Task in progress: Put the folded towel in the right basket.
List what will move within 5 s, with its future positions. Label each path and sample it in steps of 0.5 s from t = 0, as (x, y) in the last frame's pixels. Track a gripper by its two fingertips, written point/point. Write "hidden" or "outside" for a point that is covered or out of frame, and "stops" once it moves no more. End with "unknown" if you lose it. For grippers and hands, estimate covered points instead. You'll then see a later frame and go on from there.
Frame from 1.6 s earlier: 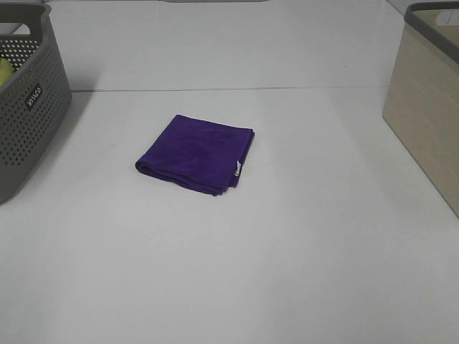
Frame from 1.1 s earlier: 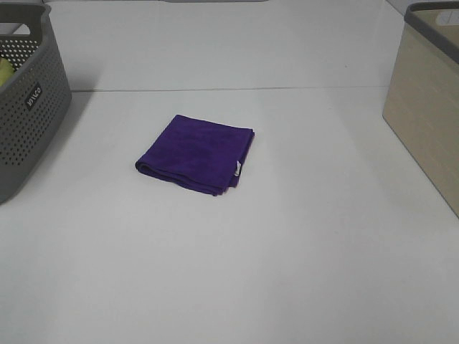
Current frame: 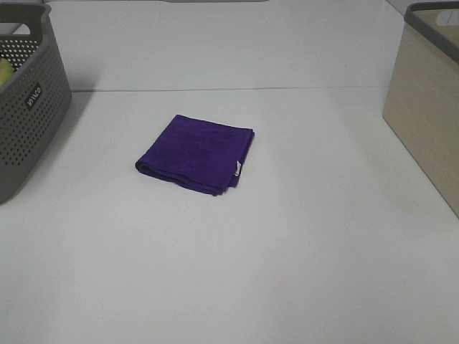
folded purple towel: (196, 154) (196, 154) (196, 154) (196, 154) (196, 154) (196, 154) (196, 154) (196, 154) (196, 154) (196, 154) (183, 156)
black robot gripper: outside outside outside outside outside outside outside outside (230, 132)/(279, 158) (225, 139)/(270, 164) (186, 152)/(218, 166)

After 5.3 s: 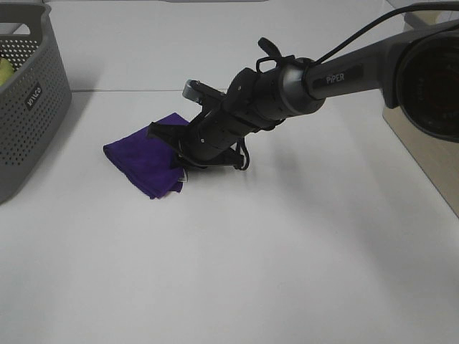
folded purple towel: (156, 154) (202, 112) (281, 42) hidden hidden hidden hidden hidden hidden hidden hidden

